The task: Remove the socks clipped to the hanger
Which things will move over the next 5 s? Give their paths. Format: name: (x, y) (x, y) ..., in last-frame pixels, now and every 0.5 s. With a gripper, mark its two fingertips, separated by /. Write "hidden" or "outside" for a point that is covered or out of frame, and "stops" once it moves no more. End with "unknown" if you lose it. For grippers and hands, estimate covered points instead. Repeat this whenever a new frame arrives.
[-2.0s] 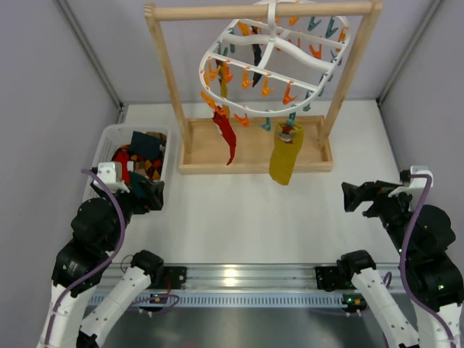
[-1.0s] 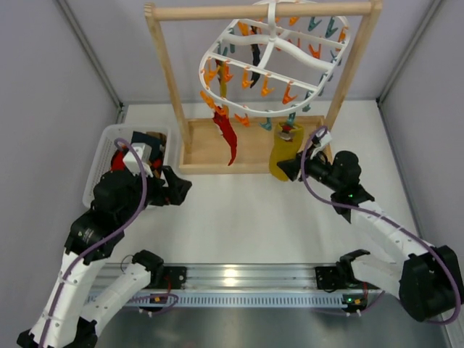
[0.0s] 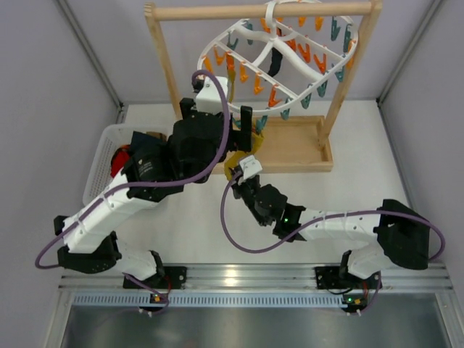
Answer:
mustard yellow sock: (244, 154) hidden hidden hidden hidden (236, 192) (228, 198) (149, 181) (147, 172) (148, 168) (149, 167)
red sock: hidden (214, 118) (208, 116) (211, 116) (204, 105) (212, 115) (211, 129) (212, 122) stops
mustard yellow sock: (231, 81) (229, 79) (232, 78) (238, 78) (239, 64) (233, 76) (232, 85) (229, 81) (232, 85) stops
dark navy sock: (276, 57) (268, 59) (279, 57) (279, 56) (291, 48) (276, 57) (276, 59) (272, 58) (274, 63) stops
robot's left gripper: (213, 117)/(249, 123) (234, 116)/(266, 126) (238, 114)/(260, 121) (236, 114)/(250, 118) (237, 113)/(245, 115) (230, 112)/(254, 118) (161, 136)/(197, 139) (124, 141)/(161, 138) (114, 145)/(150, 139) (122, 145)/(156, 140) (145, 152)/(179, 150)
robot's right gripper: (229, 168)/(230, 167) (221, 165)/(222, 164) (213, 167)/(214, 167) (212, 168)/(213, 167) (219, 175)/(220, 174) (239, 188)/(240, 187) (229, 192)/(229, 191) (141, 171)/(142, 170) (129, 185)/(141, 165) (143, 183)/(157, 159) (199, 212)/(212, 187)

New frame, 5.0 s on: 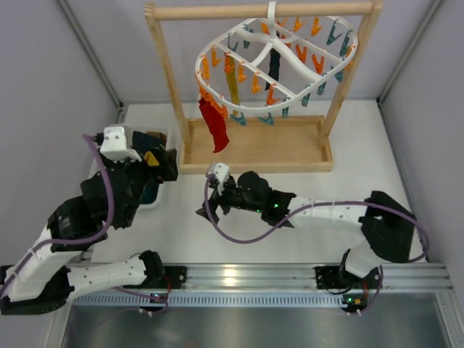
red sock: (215, 125) (210, 123) (214, 122) (224, 121) (238, 130) (246, 137) (251, 146) (253, 154) hidden hidden hidden
mustard yellow sock: (232, 86) (231, 83) (232, 85) (230, 83) (227, 82) (219, 93) (216, 92) (220, 88) (221, 88) (220, 89) (218, 91)
dark navy sock: (274, 62) (274, 61) (274, 61) (273, 62) (266, 60) (251, 56) (241, 63) (252, 60) (254, 59) (248, 60) (241, 62)
robot's left gripper: (142, 151)/(175, 149) (190, 146)/(218, 148) (210, 138)/(231, 143) (234, 141)/(234, 141) (250, 153)/(250, 153) (262, 157)/(262, 157) (257, 164)/(257, 164) (259, 167)/(259, 167) (260, 171)/(260, 171) (264, 177)/(264, 177) (264, 178)/(264, 178)
robot's right gripper: (196, 211)/(208, 187) (247, 203)/(267, 182) (273, 209)/(292, 187) (277, 204)/(297, 183) (304, 157)/(330, 143) (239, 136)/(267, 118) (226, 127)/(251, 112) (221, 124)/(242, 114) (223, 125)/(245, 115) (232, 122)/(251, 115) (238, 118)/(249, 114)

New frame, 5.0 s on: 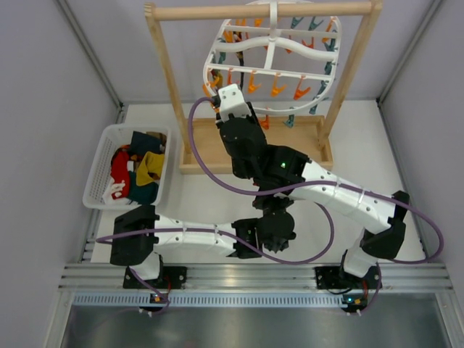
red sock: hidden (254, 180) (222, 170) hidden (126, 177) (128, 174) (127, 171) stops
mustard yellow sock: (218, 91) (218, 92) (220, 108) (223, 119) (219, 107) (221, 121) (217, 121) (226, 125) (217, 107) (229, 118) (226, 118)
dark navy sock: (241, 62) (241, 61) (232, 65) (210, 65) (223, 61) (210, 77) (210, 78) (208, 83) (231, 67) (231, 71) (242, 67)
robot's left gripper: (264, 177)/(264, 177) (259, 177)/(259, 177) (228, 170)/(228, 170) (185, 142)/(185, 142) (124, 148)/(124, 148) (123, 163)/(125, 161) (115, 160)/(131, 139) (195, 146)/(217, 148) (202, 138)/(222, 146) (216, 121)/(233, 130) (231, 106)/(232, 107)
robot's right gripper: (239, 118)/(249, 114) (238, 118)/(245, 116) (248, 119)/(256, 117) (279, 117)/(287, 115) (276, 123)/(283, 120) (274, 125)/(281, 122) (277, 124)/(286, 120) (274, 142)/(301, 130) (303, 165)/(329, 144) (286, 188)/(306, 161) (283, 198)/(300, 167)

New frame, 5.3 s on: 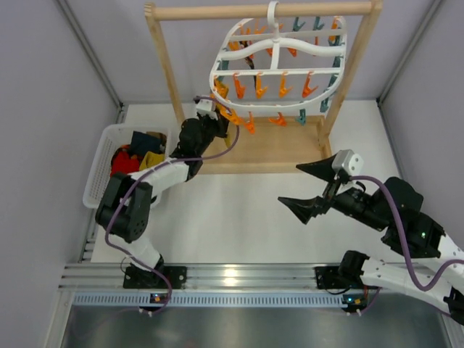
mustard yellow sock: (224, 117) (232, 132) (250, 135) (262, 147) (268, 155) hidden (284, 154) (285, 155) (286, 156) (282, 160) (248, 163)
dark navy sock: (250, 65) (202, 83) (216, 103) (221, 115) (216, 122) (216, 131) (217, 130) (226, 131) (219, 133) (224, 128) (220, 134)
robot's left gripper: (230, 115)/(230, 115) (240, 126)/(240, 126) (252, 145)/(252, 145) (259, 145)/(259, 145) (274, 143)/(274, 143) (280, 145)/(280, 145) (281, 147)/(281, 147) (283, 149)/(283, 149) (285, 151)/(285, 151) (280, 154)/(280, 154) (246, 158)/(246, 158)
robot's right gripper: (278, 196)/(296, 166) (297, 187)/(315, 160) (309, 143)/(333, 128) (266, 128)/(290, 119) (257, 122)/(283, 115) (261, 120)/(285, 114) (273, 120)/(295, 114) (279, 110)/(296, 105) (285, 105)/(295, 103) (285, 104)/(292, 102) (283, 104)/(291, 102)

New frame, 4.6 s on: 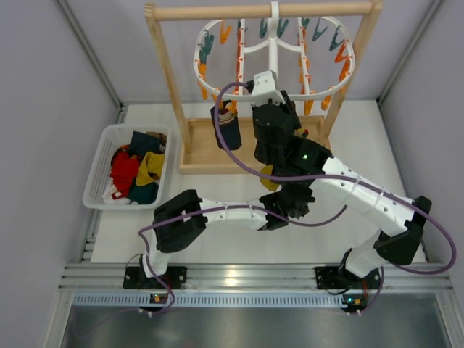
mustard yellow sock: (281, 161) (240, 164) (213, 148) (160, 142) (132, 156) (137, 164) (139, 157) stops
dark navy sock: (226, 126) (218, 135) (208, 128) (236, 136) (215, 141) (235, 132) (223, 138) (227, 139) (235, 144) (238, 140) (242, 140)
robot's left gripper: (276, 156)/(276, 156) (232, 156)/(232, 156) (198, 156)/(198, 156) (158, 156)/(158, 156) (108, 151)/(108, 151) (126, 160)/(128, 157) (136, 147)/(151, 127) (139, 155)/(158, 138) (201, 152)/(219, 156) (229, 152)/(245, 168) (235, 144)/(249, 155)
robot's right gripper: (285, 104)/(293, 102) (285, 105)/(293, 103) (292, 106)/(300, 104) (290, 106)/(298, 104) (289, 108)/(296, 105) (283, 110)/(290, 108) (284, 108)/(291, 106) (287, 110)/(294, 107) (292, 107)/(299, 105) (290, 119)/(300, 116) (292, 126)/(305, 121)

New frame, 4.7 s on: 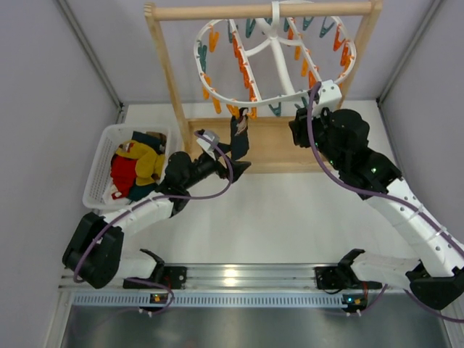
dark navy sock: (239, 136) (244, 143) (266, 143) hidden hidden hidden hidden hidden hidden (139, 155) (131, 164)
white round clip hanger: (275, 56) (274, 56) (273, 56) (268, 55) (265, 56) (266, 57) stops
robot's left gripper: (234, 147)/(250, 162) (246, 152)/(246, 152) (280, 153)/(280, 153) (291, 156)/(291, 156) (293, 158)/(293, 158) (295, 160)/(295, 160) (294, 159)/(294, 159) (293, 161)/(293, 161) (240, 164)/(240, 164) (129, 154)/(129, 154) (134, 173)/(139, 165)
robot's right gripper: (291, 122)/(301, 118) (281, 140)/(300, 128) (279, 117)/(295, 107) (247, 120)/(270, 109) (275, 129)/(299, 120) (282, 126)/(303, 119) (285, 119)/(305, 113) (287, 114)/(292, 112) (280, 119)/(292, 115) (287, 137)/(322, 125) (295, 152)/(328, 136)

